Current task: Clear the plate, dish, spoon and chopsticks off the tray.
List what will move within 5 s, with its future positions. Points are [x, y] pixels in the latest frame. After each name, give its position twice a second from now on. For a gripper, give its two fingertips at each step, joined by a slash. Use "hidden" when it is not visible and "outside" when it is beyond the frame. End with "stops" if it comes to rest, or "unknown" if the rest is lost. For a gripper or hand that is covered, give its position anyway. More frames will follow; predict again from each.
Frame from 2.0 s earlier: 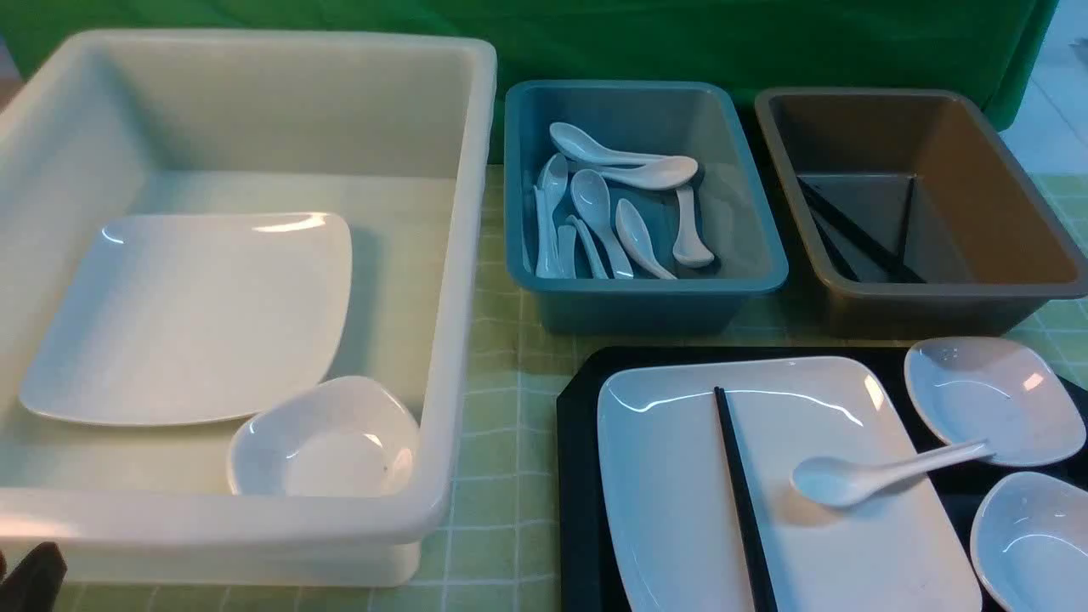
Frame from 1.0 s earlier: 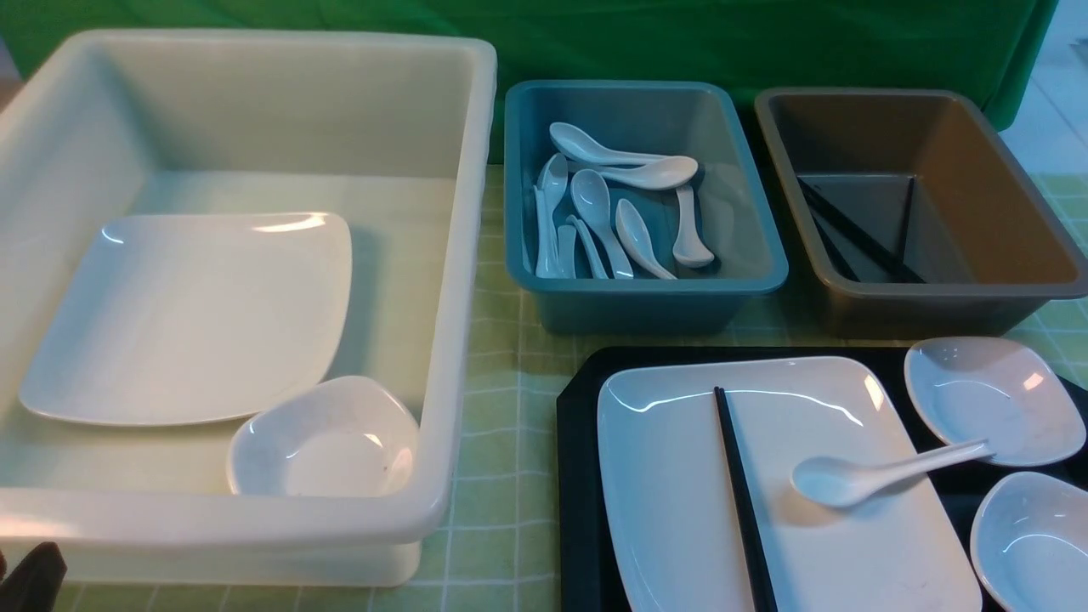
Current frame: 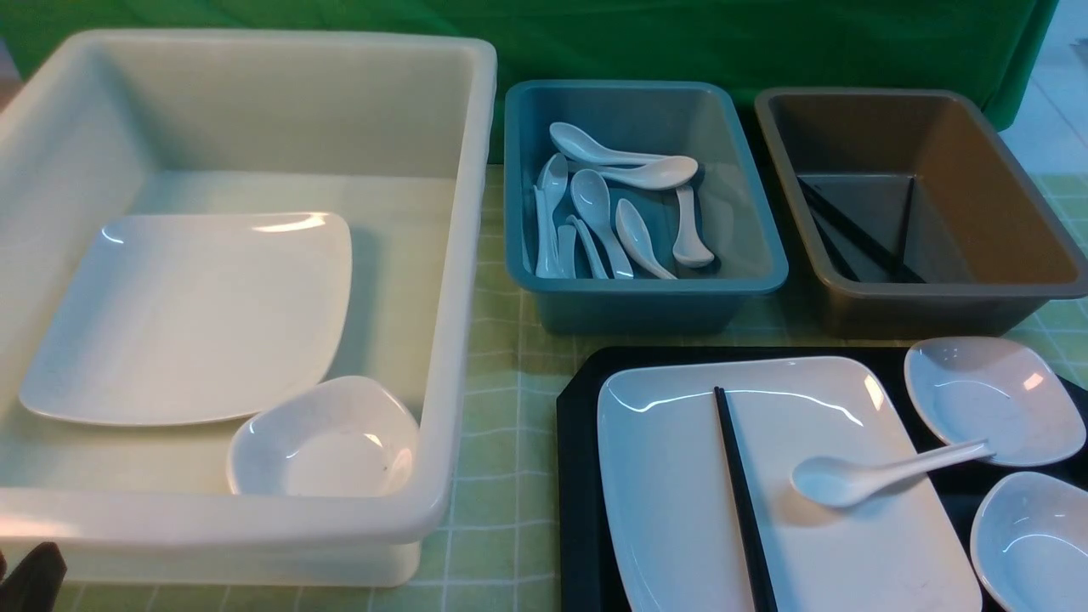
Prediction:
white soup spoon: [872, 476] [872, 476] [872, 476] [872, 476] [872, 476] [872, 476] [881, 452] [896, 412] [847, 359] [704, 286] [624, 248]
robot's right gripper: outside outside outside outside [946, 417]/[1004, 466] [911, 433]/[963, 486] [916, 442]/[943, 469] [936, 438]/[941, 442] [954, 130]/[960, 134] [717, 83]/[727, 84] [661, 154]/[699, 154]

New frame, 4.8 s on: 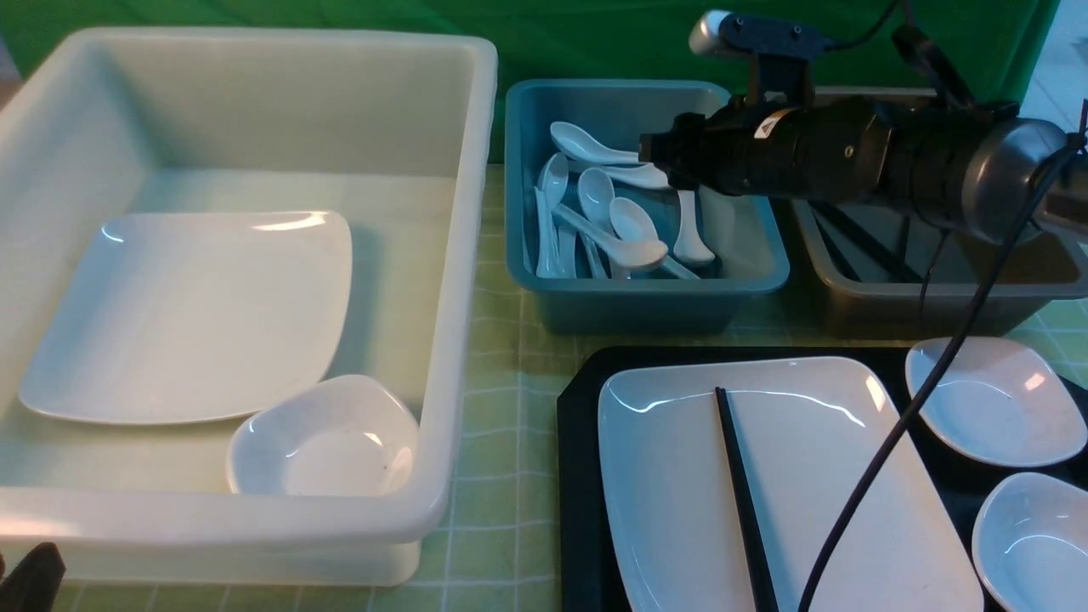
white soup spoon: [619, 243] [632, 255] stops
black chopsticks: [745, 507] [745, 507] [745, 507] [745, 507] [751, 513] [885, 273] [917, 151] [881, 231] stops
robot's left gripper: outside/[44, 554] outside/[43, 554] outside/[43, 554] outside/[42, 554] outside/[42, 555] outside/[42, 555] outside/[42, 555] outside/[42, 555] outside/[42, 555] [3, 545]/[48, 542] [22, 515]/[26, 493]
robot's right gripper: [658, 154]/[692, 157] [744, 166]/[760, 162] [746, 504]/[769, 494] [730, 555]/[778, 539] [754, 575]/[768, 570] [880, 383]/[896, 377] [921, 104]/[934, 104] [899, 174]/[934, 173] outside outside outside

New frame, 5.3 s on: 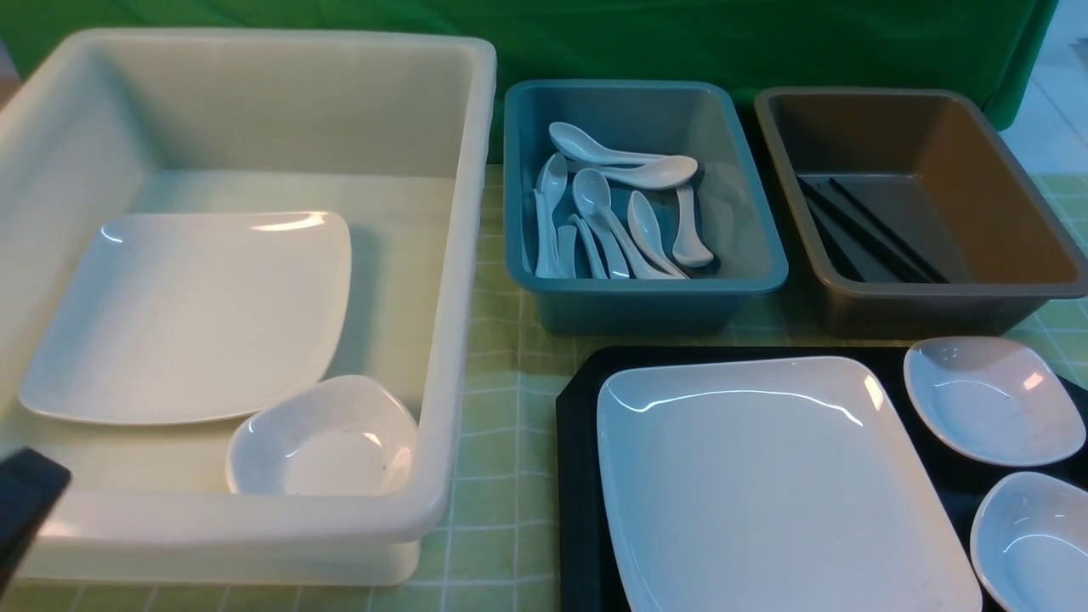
large white square plate: [775, 496] [775, 496] [775, 496] [775, 496] [775, 496] [775, 496] [776, 496] [779, 490] [791, 474] [787, 473] [779, 475]
robot's left gripper: [41, 487]/[40, 473] [203, 469]/[203, 469] [463, 607]/[463, 607] outside outside outside outside outside [669, 575]/[702, 551] [688, 549]/[695, 544] [645, 534]/[652, 532]

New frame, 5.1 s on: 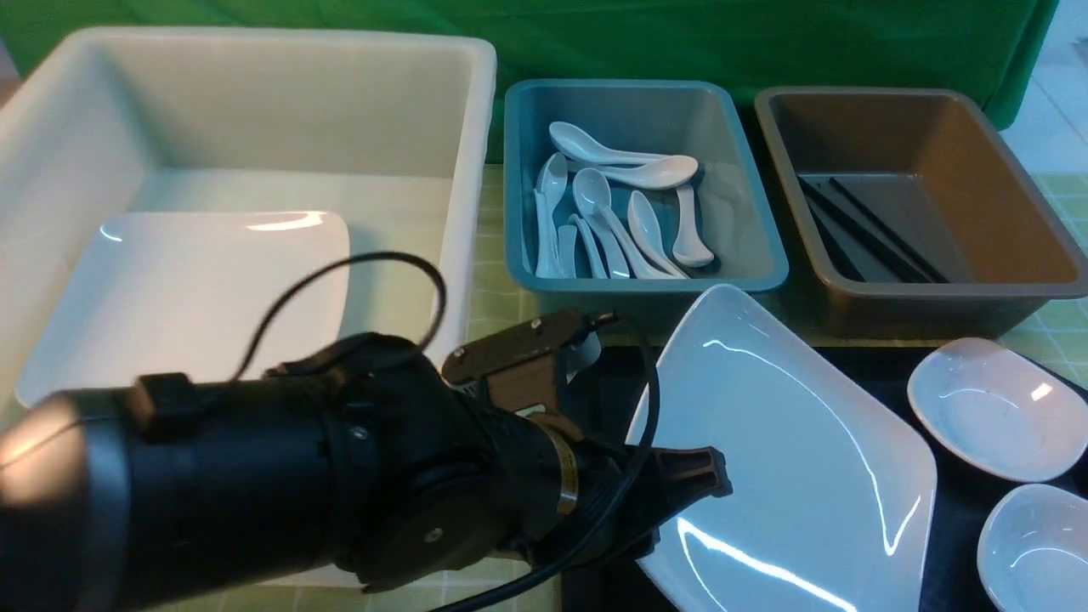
large white square plate: [777, 476] [755, 384] [340, 145] [153, 88] [150, 245] [165, 296] [175, 313] stops
robot's left gripper: [641, 523]/[646, 522] [540, 336]/[544, 334] [46, 76]/[50, 72] outside outside outside [15, 385]/[48, 339] outside/[31, 301] outside [102, 233]/[102, 233] [692, 455]/[698, 455]

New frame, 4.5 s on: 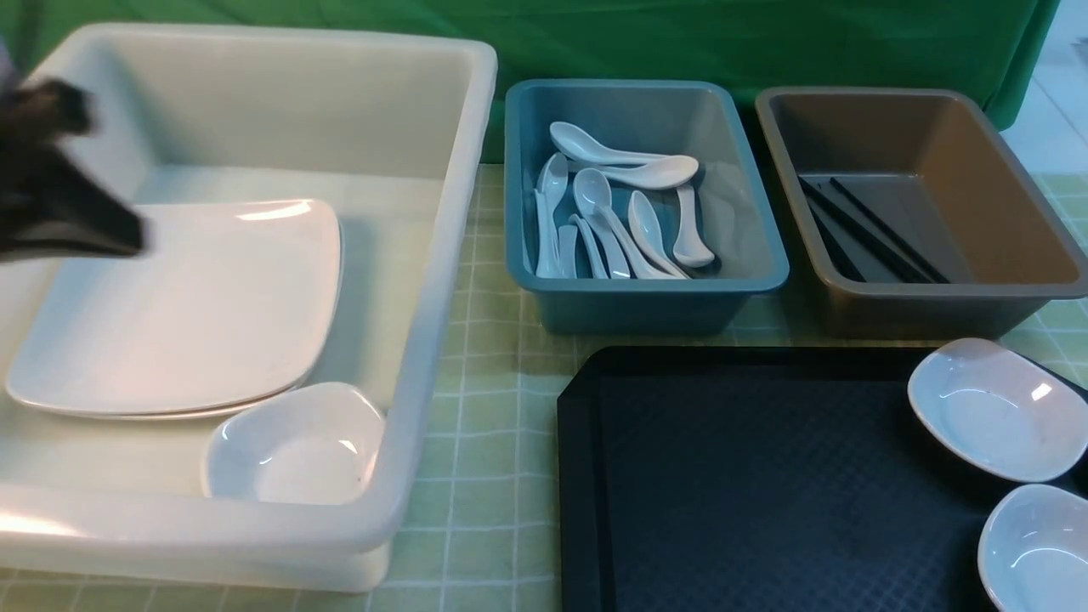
small white dish: [1051, 556] [1051, 556] [1051, 556] [1051, 556] [1052, 557] [984, 531] [608, 379] [233, 228] [253, 328] [273, 428] [281, 469]
robot's left gripper: [102, 233]/[102, 233] [692, 455]/[698, 455] [981, 491]/[1043, 505] [979, 524]/[1034, 543] [992, 562]/[1038, 579] [1030, 531]/[1033, 532] outside [151, 232]/[153, 231] [178, 441]/[180, 439] [190, 451]/[202, 440] [116, 370]/[181, 336]

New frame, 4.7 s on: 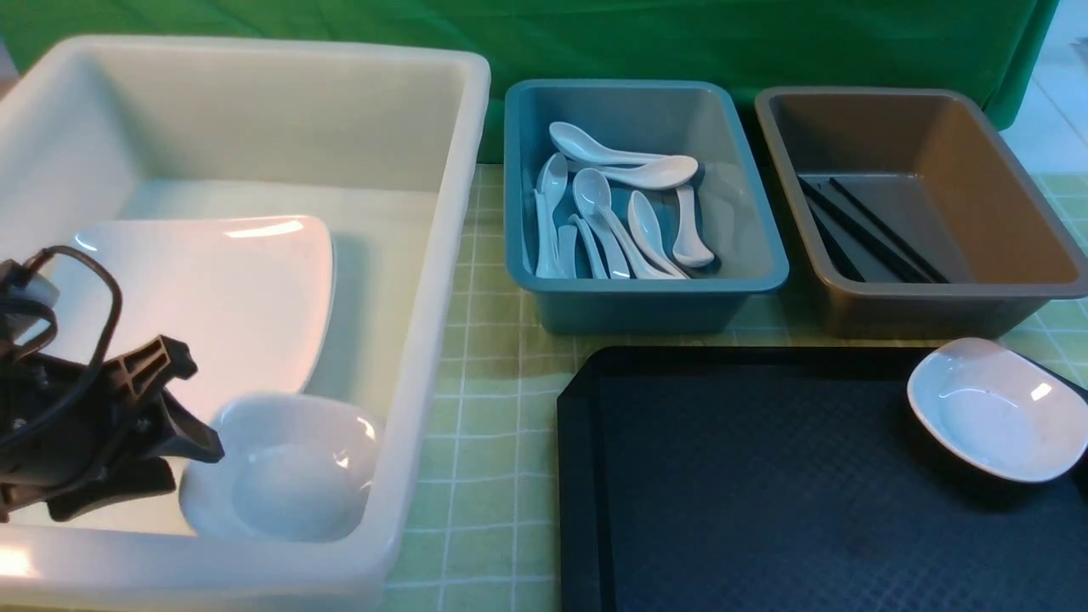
small white dish: [1000, 410] [1000, 410] [1000, 410] [1000, 410] [1003, 412] [1005, 413] [1006, 413] [1028, 410] [842, 115] [413, 188] [286, 314]
robot's left gripper: [174, 465]/[208, 438] [136, 254]/[185, 223] [662, 279]/[662, 279] [896, 419]/[939, 418] [929, 399]/[993, 383] [915, 430]/[972, 408] [930, 414]/[969, 396] [950, 440]/[953, 439] [779, 44]/[783, 44] [334, 184]/[337, 184] [109, 229]/[112, 229]

